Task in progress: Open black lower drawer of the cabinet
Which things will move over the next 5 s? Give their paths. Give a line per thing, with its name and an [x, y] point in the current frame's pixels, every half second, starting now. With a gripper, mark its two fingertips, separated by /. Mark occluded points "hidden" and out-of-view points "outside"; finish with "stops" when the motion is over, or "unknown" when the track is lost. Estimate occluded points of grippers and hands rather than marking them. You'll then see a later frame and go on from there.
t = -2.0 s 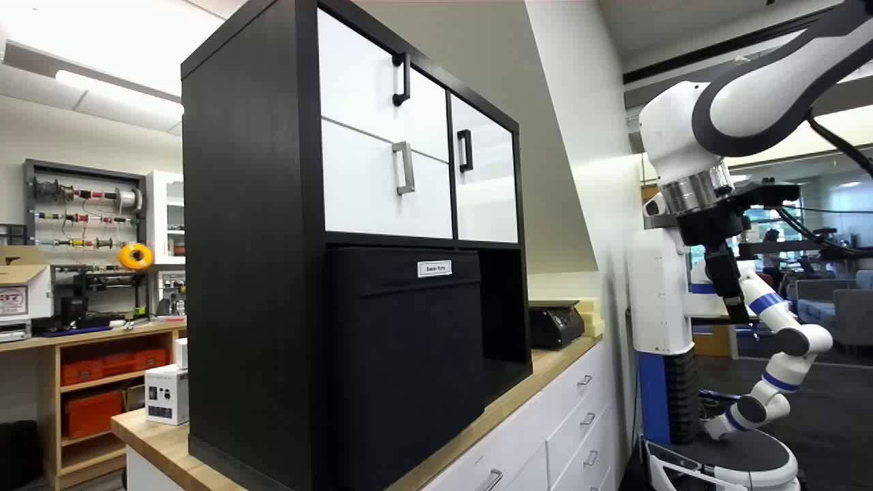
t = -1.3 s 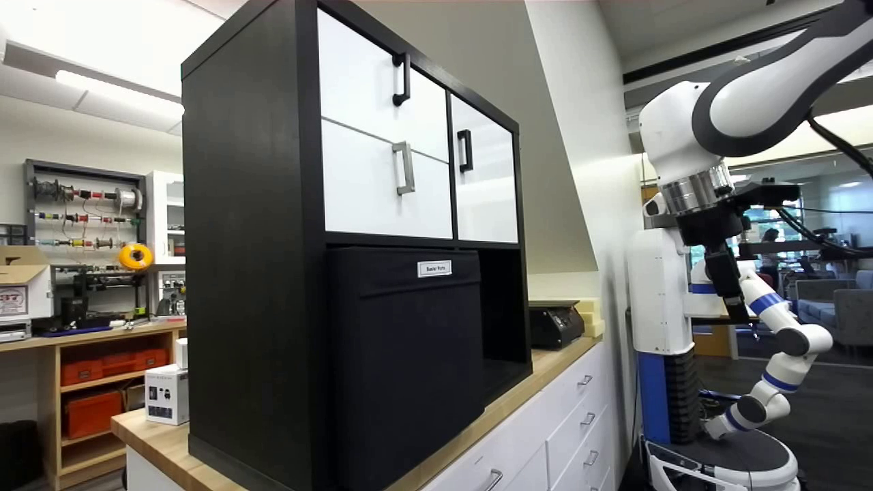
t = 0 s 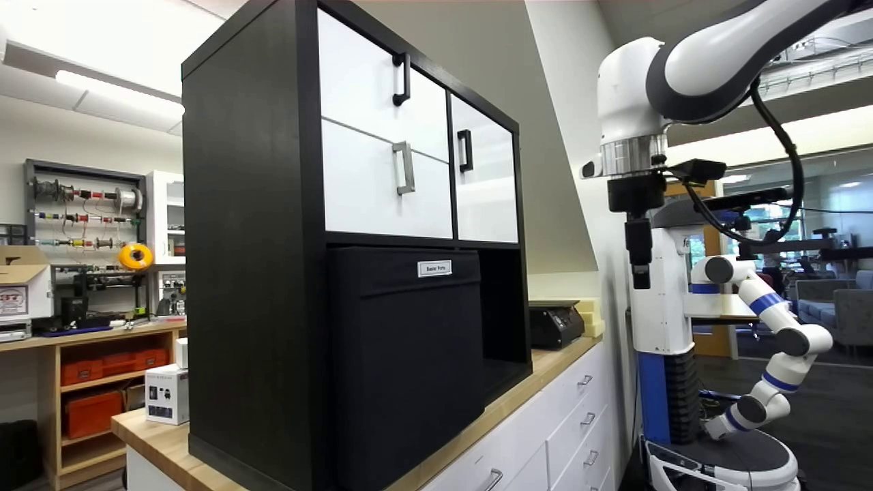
gripper: [639, 274]/[642, 288] [588, 265]/[591, 278] [544, 250]/[552, 264] [506, 237]/[518, 253] [477, 237]/[490, 256] [456, 252]/[469, 274] [449, 263]/[461, 282] [452, 254]/[461, 270] [465, 237]/[476, 253] [460, 238]/[471, 254] [454, 262]/[469, 280]

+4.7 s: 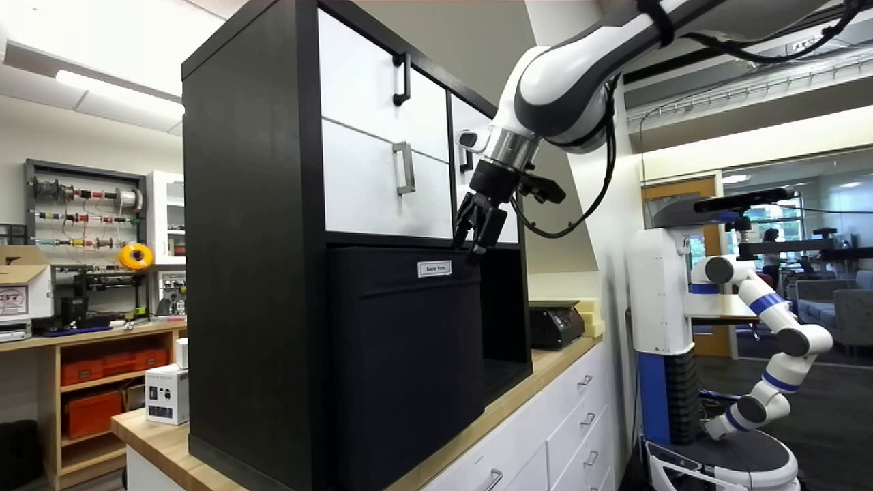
black fabric drawer bin: [368, 360] [368, 360] [368, 360] [370, 360] [376, 361] [389, 362] [402, 363] [411, 365] [416, 366] stops
gripper: [457, 247]/[470, 264] [453, 269]/[467, 287] [455, 271]/[461, 279] [459, 275]/[462, 279] [467, 275]/[471, 279] [489, 275]/[493, 279] [504, 276]/[509, 280] [514, 276]/[520, 280] [522, 277]/[528, 281] [525, 277]/[531, 281] [529, 278]/[535, 282]

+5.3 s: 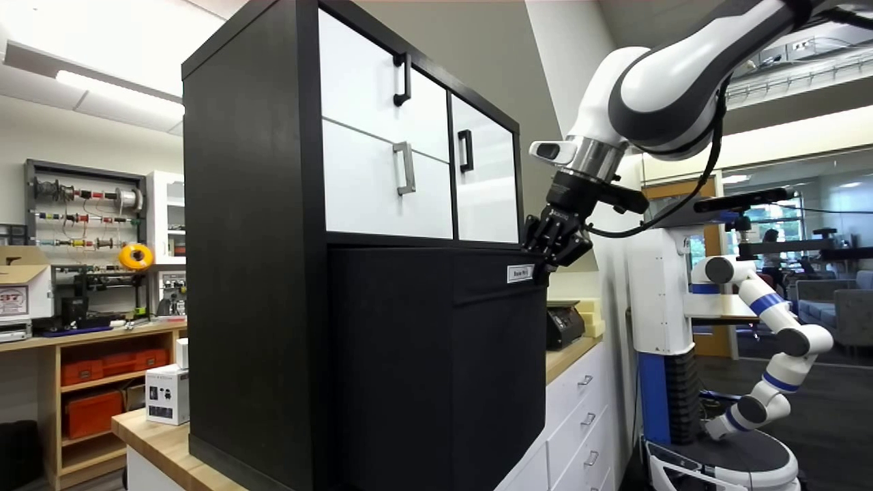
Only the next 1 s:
gripper: [533, 278]/[539, 283] [541, 280]/[547, 284] [542, 276]/[560, 290]

